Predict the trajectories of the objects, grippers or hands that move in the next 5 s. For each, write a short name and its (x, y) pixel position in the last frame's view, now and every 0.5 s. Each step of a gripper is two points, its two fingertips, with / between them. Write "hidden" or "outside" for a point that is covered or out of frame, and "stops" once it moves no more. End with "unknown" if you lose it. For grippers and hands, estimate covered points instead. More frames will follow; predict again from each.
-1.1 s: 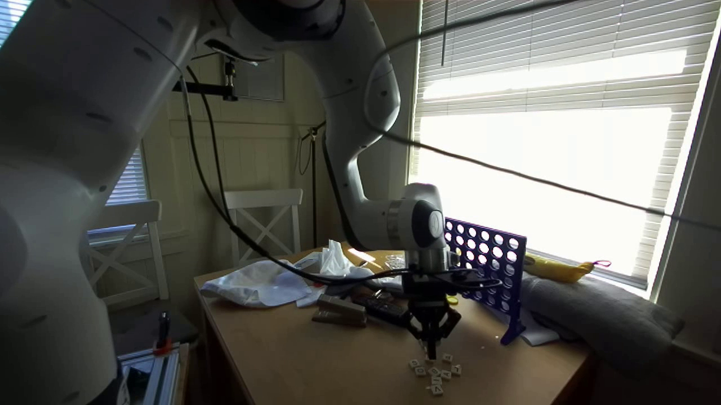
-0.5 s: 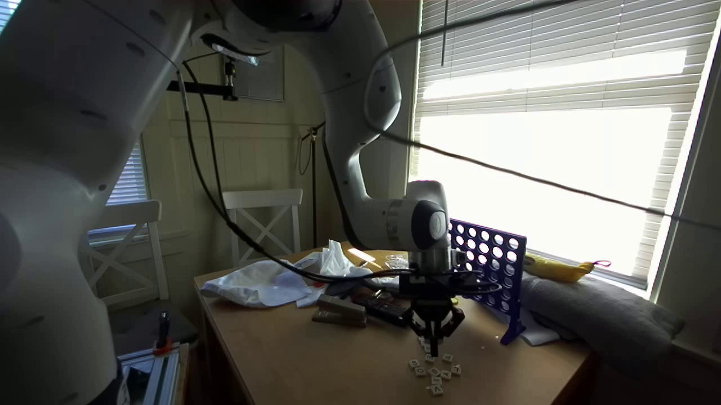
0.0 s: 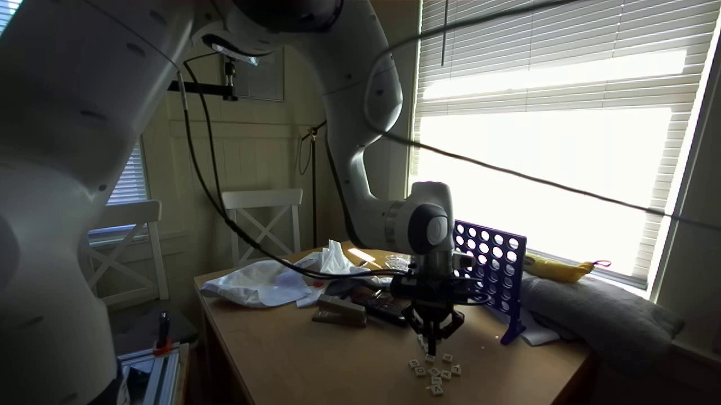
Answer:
gripper: (433, 353)/(433, 353) (432, 356)/(431, 356) (433, 358)/(432, 357) (432, 357)/(432, 357) (432, 357)/(432, 357) (433, 356)/(432, 356) (432, 355)/(432, 355) (432, 354)/(432, 354) (433, 353)/(432, 353) (433, 344)/(433, 344) (432, 334)/(431, 334)

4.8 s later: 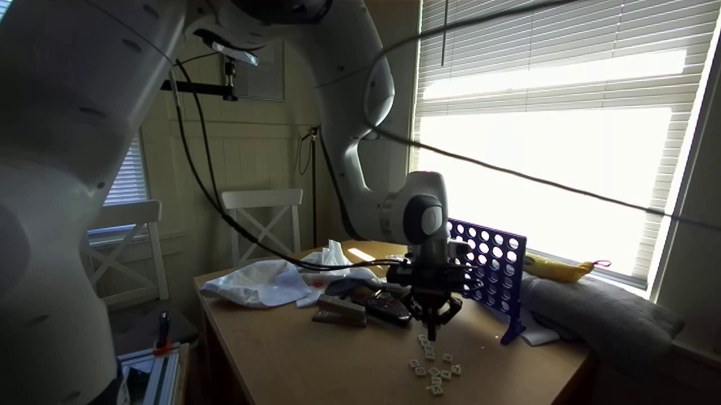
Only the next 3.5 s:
gripper: (433, 339)/(433, 339) (430, 326)/(429, 326) (429, 319)/(429, 319) (424, 317)/(424, 317) (417, 314)/(417, 314) (412, 311)/(411, 310) (415, 310)/(403, 296) (416, 304)/(400, 281)

